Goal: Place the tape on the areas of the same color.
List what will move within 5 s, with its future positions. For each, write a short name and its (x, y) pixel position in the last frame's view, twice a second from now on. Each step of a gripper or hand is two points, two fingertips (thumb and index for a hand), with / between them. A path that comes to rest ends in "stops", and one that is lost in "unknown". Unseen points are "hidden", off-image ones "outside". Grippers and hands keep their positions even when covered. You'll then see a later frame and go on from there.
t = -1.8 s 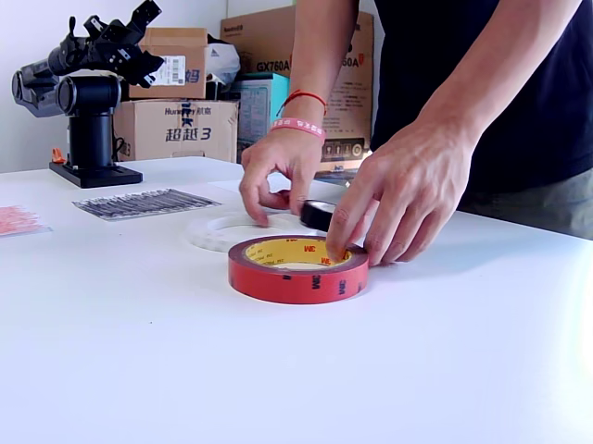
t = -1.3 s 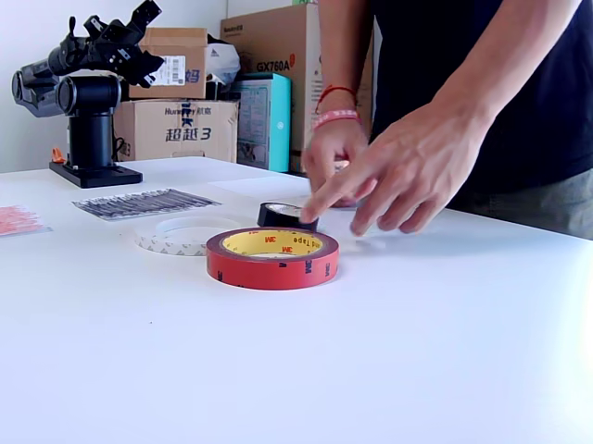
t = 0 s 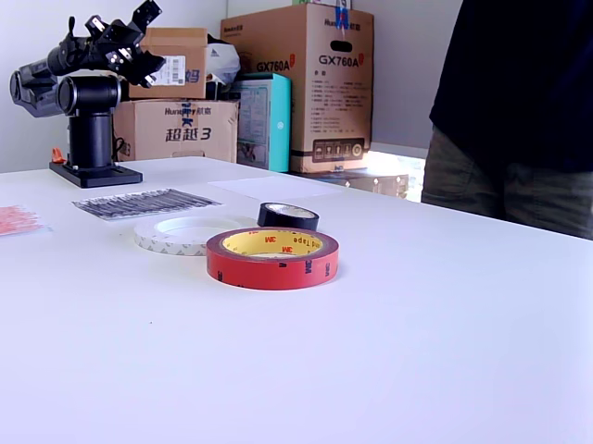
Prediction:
black robot gripper: (147, 86)/(163, 62) (146, 84)/(160, 59) (147, 52)/(157, 33) (151, 8)/(160, 0) outside outside (231, 16)/(249, 21) (237, 84)/(259, 90) (264, 111)/(290, 115) (280, 133)/(310, 135) (285, 154)/(313, 154)
hand (with bracelets) on the left: outside outside outside outside outside (432, 131)/(425, 140) (446, 142)/(443, 149) (459, 144)/(457, 151) stops
hand (bare wrist) on the right: outside outside outside outside outside outside (559, 193)/(558, 201) outside outside (577, 200)/(579, 210) (580, 201)/(582, 212)

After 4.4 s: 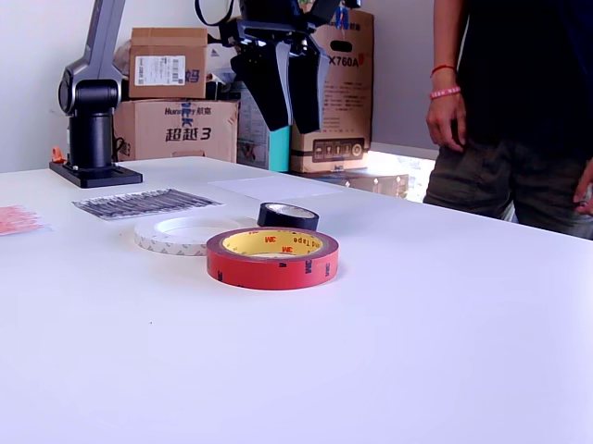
white tape roll: (196, 235) (196, 235) (196, 235) (196, 235) (194, 235) (192, 235) (181, 235) (190, 223) (266, 202) (281, 227) (281, 227)
black tape roll: (288, 217) (288, 217) (288, 217) (288, 217) (285, 217) (282, 217) (272, 217) (268, 185) (290, 76) (261, 45) (211, 54)
black robot gripper: (279, 129)/(309, 131) (284, 150)/(312, 150) (289, 171)/(315, 169) (292, 190)/(317, 187) (289, 204)/(316, 202) (287, 217)/(314, 216) (279, 222)/(300, 221) (278, 190)/(291, 189) (296, 81)/(312, 83) (267, 48)/(281, 51) (215, 56)/(228, 59)

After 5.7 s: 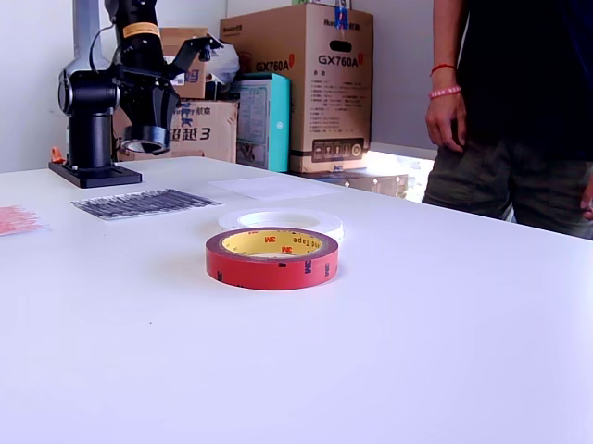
black tape roll: (145, 141) (151, 165) (143, 180) (143, 191) stops
black robot gripper: (151, 146)/(163, 147) (156, 171)/(167, 170) (145, 177)/(161, 176) (154, 139)/(176, 140) (186, 73)/(211, 79) (219, 73)/(249, 80) (240, 136)/(272, 139) (251, 149)/(286, 151) (269, 120)/(307, 125) (292, 186)/(325, 184) (289, 231)/(321, 226)
hand (with bracelets) on the left: (462, 144)/(461, 151) (462, 144)/(461, 151) (462, 144)/(461, 151) (461, 144)/(461, 151) (461, 144)/(460, 151) (461, 144)/(459, 151) (459, 144)/(458, 151) (456, 145)/(454, 152) (440, 143)/(437, 149) (404, 137)/(397, 140) (267, 157)/(224, 155)
hand (bare wrist) on the right: (582, 208)/(586, 217) (583, 207)/(586, 217) (583, 206)/(586, 216) (581, 206)/(585, 216) (581, 206)/(584, 216) (581, 205)/(584, 216) (580, 205)/(583, 215) (578, 206)/(581, 215) (575, 205)/(578, 215) (575, 202)/(576, 211) (563, 186)/(567, 192)

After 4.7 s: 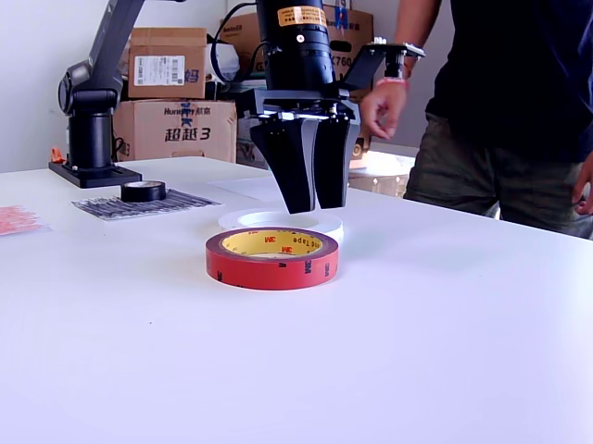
red tape roll: (272, 258) (272, 258) (271, 259) (262, 208) (232, 191) (181, 141) (102, 115) (54, 135) (30, 139) stops
black tape roll: (143, 191) (143, 191) (6, 182) (2, 210) (1, 216) stops
black robot gripper: (301, 212)/(333, 207) (282, 244)/(313, 239) (281, 257)/(311, 248) (288, 209)/(307, 205) (261, 192)/(280, 189) (205, 143)/(222, 142) (122, 119)/(137, 119) (75, 138)/(89, 138) (52, 142)/(66, 141) stops
hand (with bracelets) on the left: (389, 135)/(382, 137) (186, 171)/(120, 167) (31, 189)/(0, 172) (325, 143)/(311, 144) (413, 146)/(408, 151) (433, 148)/(429, 152) (440, 148)/(436, 151) stops
hand (bare wrist) on the right: (574, 201)/(574, 210) (555, 176)/(562, 179) (530, 170)/(537, 175) (540, 176)/(545, 182) (558, 184)/(561, 194) (576, 188)/(579, 198) stops

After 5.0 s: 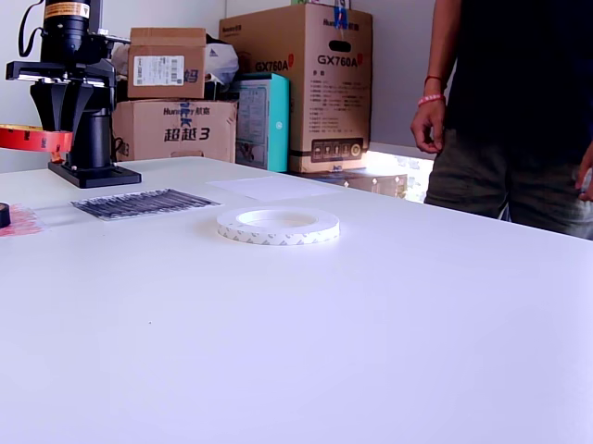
red tape roll: (30, 139) (30, 139) (30, 139) (28, 139) (22, 140) (21, 140) (24, 142) (49, 171) (91, 197) (94, 253) (88, 268)
black robot gripper: (53, 142)/(67, 141) (53, 142)/(67, 141) (53, 142)/(67, 141) (51, 142)/(65, 141) (45, 143)/(60, 142) (44, 143)/(59, 142) (47, 145)/(62, 144) (78, 174)/(95, 171) (125, 199)/(145, 194) (132, 253)/(153, 247) (116, 264)/(163, 257)
hand (with bracelets) on the left: (439, 148)/(435, 152) (451, 137)/(447, 141) (493, 104)/(485, 108) (447, 140)/(440, 141) (520, 68)/(514, 77) (428, 156)/(420, 155) (435, 155)/(429, 159) stops

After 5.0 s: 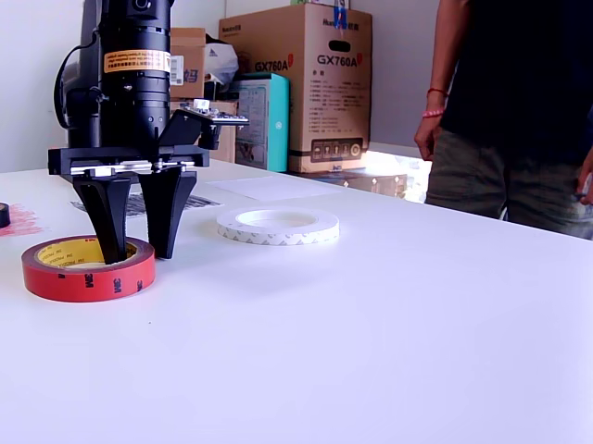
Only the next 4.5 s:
black robot gripper: (116, 264)/(163, 257) (89, 162)/(139, 162) (29, 79)/(70, 85) (3, 124)/(34, 131) (0, 195)/(25, 194) (0, 158)/(26, 161) (0, 120)/(29, 125) (0, 119)/(26, 123) (0, 137)/(18, 140) (0, 156)/(11, 157)
hand (with bracelets) on the left: (434, 155)/(428, 159) (433, 155)/(428, 159) (433, 154)/(426, 158) (438, 155)/(430, 156) (448, 155)/(441, 155) stops
hand (bare wrist) on the right: (578, 192)/(583, 201) (579, 192)/(583, 201) (580, 192)/(584, 202) outside (590, 196)/(591, 205) stops

